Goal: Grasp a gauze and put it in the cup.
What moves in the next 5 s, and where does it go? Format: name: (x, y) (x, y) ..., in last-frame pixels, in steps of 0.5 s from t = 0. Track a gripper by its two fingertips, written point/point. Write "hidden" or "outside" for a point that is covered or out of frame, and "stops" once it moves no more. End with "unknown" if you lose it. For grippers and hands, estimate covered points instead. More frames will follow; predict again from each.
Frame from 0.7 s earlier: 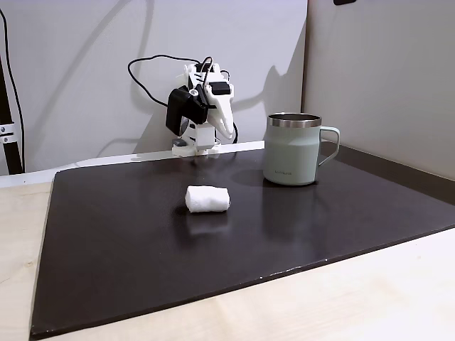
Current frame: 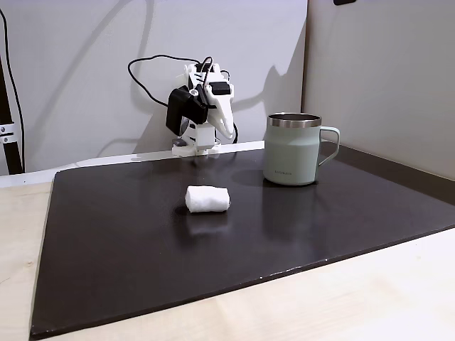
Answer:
white gauze roll: (208, 199) (208, 199) (208, 199) (208, 199) (208, 199) (208, 199) (208, 199) (208, 199) (207, 196) (210, 173) (223, 120)
white robot gripper: (232, 137)/(229, 138) (229, 128)/(226, 128) (226, 119)/(223, 119) (223, 110)/(220, 109) (204, 122)/(209, 123) (199, 149)/(210, 144) (200, 173)/(212, 164) (203, 195)/(213, 183) (207, 206)/(214, 195) (215, 184)/(216, 176) (230, 129)/(227, 123)

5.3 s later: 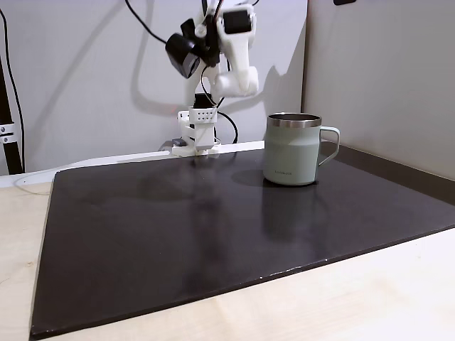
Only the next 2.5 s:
white gauze roll: (235, 83) (262, 82) (281, 87) (282, 97) (294, 103) hidden
white robot gripper: (245, 91)/(239, 87) (273, 91)/(264, 87) (292, 97)/(283, 93) (294, 106)/(284, 103) (309, 110)/(294, 110) (323, 104)/(295, 111)

